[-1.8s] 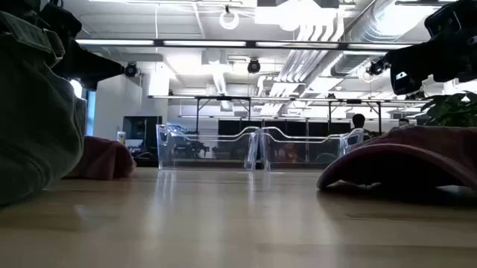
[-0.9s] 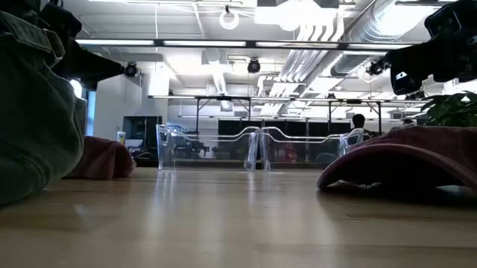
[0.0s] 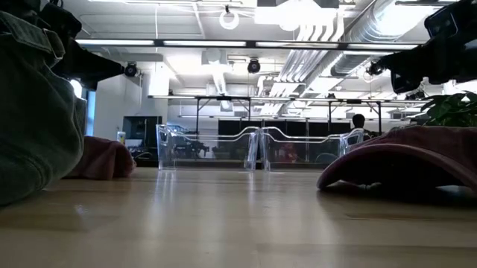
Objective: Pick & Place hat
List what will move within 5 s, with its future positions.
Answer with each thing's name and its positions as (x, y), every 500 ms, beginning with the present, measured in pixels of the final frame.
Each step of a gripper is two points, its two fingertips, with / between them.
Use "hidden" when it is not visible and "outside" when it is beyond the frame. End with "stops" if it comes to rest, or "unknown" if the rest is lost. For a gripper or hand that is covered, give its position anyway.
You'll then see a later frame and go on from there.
blue denim cap: hidden hidden hidden hidden hidden hidden hidden hidden (300, 9) (268, 21) (250, 28)
robot's left gripper: (124, 71)/(121, 69) (124, 71)/(121, 69) (124, 71)/(121, 69) (124, 71)/(121, 69) (124, 71)/(121, 69) (124, 71)/(121, 69) (124, 71)/(121, 69) (124, 71)/(121, 69) (124, 71)/(121, 69) (124, 71)/(121, 69) (126, 43)/(124, 38)
robot's right gripper: (382, 63)/(381, 64) (382, 42)/(381, 43) outside outside outside outside outside outside outside outside outside

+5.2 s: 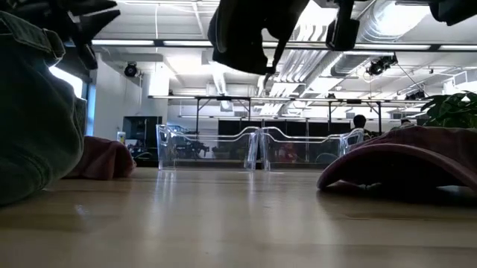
blue denim cap: (252, 28) (252, 29) (250, 28) (243, 21) (236, 15) (226, 10) (219, 23) (222, 71) (224, 134) (227, 164) (227, 164)
robot's left gripper: (122, 10)/(119, 3) outside outside (240, 6)/outside outside outside outside (221, 16)/(221, 16) (221, 94)/(216, 89) (172, 68)/(162, 41) (126, 116)/(128, 112)
robot's right gripper: outside outside outside outside outside outside outside/(298, 10) outside outside (334, 1)/(333, 11) (266, 11)/(266, 12)

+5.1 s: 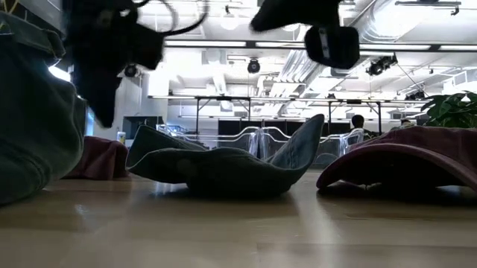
blue denim cap: (227, 164) (227, 164) (231, 163) (238, 160) (230, 156) (229, 153) (216, 157) (194, 162) (194, 162) (194, 156) (195, 122)
robot's left gripper: (108, 126)/(109, 121) (126, 157)/(132, 134) (155, 146)/(158, 137) (181, 102)/(181, 101) (180, 84)/(180, 84) (176, 87)/(176, 87) (182, 44)/(182, 35) outside outside outside outside
robot's right gripper: (256, 32)/(256, 32) (252, 13)/(252, 14) (234, 38)/(234, 38) (207, 136)/(207, 136) (212, 151)/(212, 151) (255, 185)/(255, 185) (261, 189)/(261, 189) (233, 99)/(233, 99) (200, 49)/(201, 78) (179, 191)/(184, 186) (164, 107)/(167, 114)

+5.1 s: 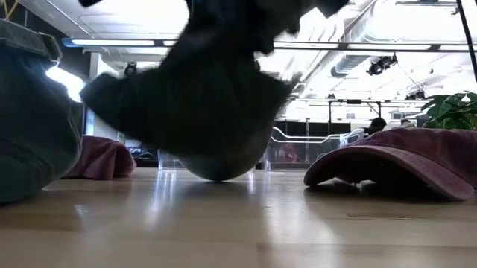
blue denim cap: (195, 115) (221, 64) (228, 67) (236, 95) (240, 107) (245, 109) (245, 114) (241, 123) (238, 131) stops
robot's left gripper: outside outside outside outside outside outside outside (180, 2)/(180, 0) (183, 7)/(184, 6) (186, 70)/(188, 69) (236, 106)/(238, 105)
robot's right gripper: (162, 59)/(166, 70) outside (224, 25)/(225, 28) (231, 73)/(232, 75) (233, 71)/(234, 72) (239, 83)/(241, 84) (241, 73)/(242, 75) (244, 93)/(246, 95) (261, 90)/(272, 95) (268, 54)/(277, 62) (282, 23)/(290, 32)

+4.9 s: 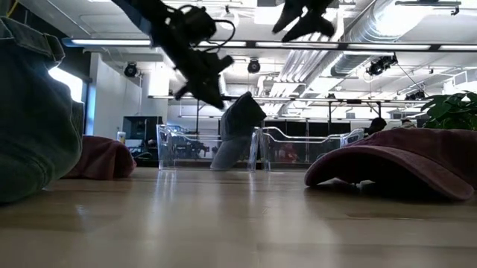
maroon cap: (404, 162) (404, 162) (404, 162) (404, 162) (404, 162) (405, 161) (413, 159) (417, 159) stops
robot's left gripper: (225, 106)/(226, 105) (247, 104)/(249, 103) (235, 60)/(236, 59) (179, 90)/(180, 89) (128, 83)/(127, 81) (110, 82)/(108, 81) (111, 83)/(110, 82) (119, 75)/(118, 74) (138, 51)/(137, 49) (144, 50)/(143, 48) (138, 53)/(137, 51)
robot's right gripper: (275, 32)/(283, 40) (309, 15)/(316, 23) (304, 26)/(309, 37) (297, 30)/(302, 47) (337, 35)/(322, 73) (343, 146)/(317, 135) (370, 156)/(351, 134) (358, 89)/(357, 88) (330, 79)/(328, 81) (349, 159)/(335, 145) (380, 156)/(368, 139)

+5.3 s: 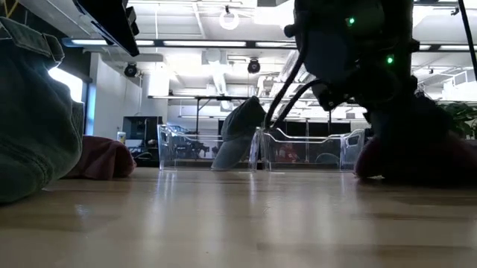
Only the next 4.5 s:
maroon cap: (420, 159) (313, 109) (227, 69) hidden hidden hidden (225, 4) (224, 4) (222, 3) (220, 2)
robot's left gripper: (138, 53)/(137, 51) (130, 45)/(129, 43) (129, 6)/(129, 4) (127, 2)/(128, 0) outside outside outside outside outside outside
robot's right gripper: (386, 144)/(384, 140) (315, 65)/(315, 64) outside outside outside outside outside outside outside outside

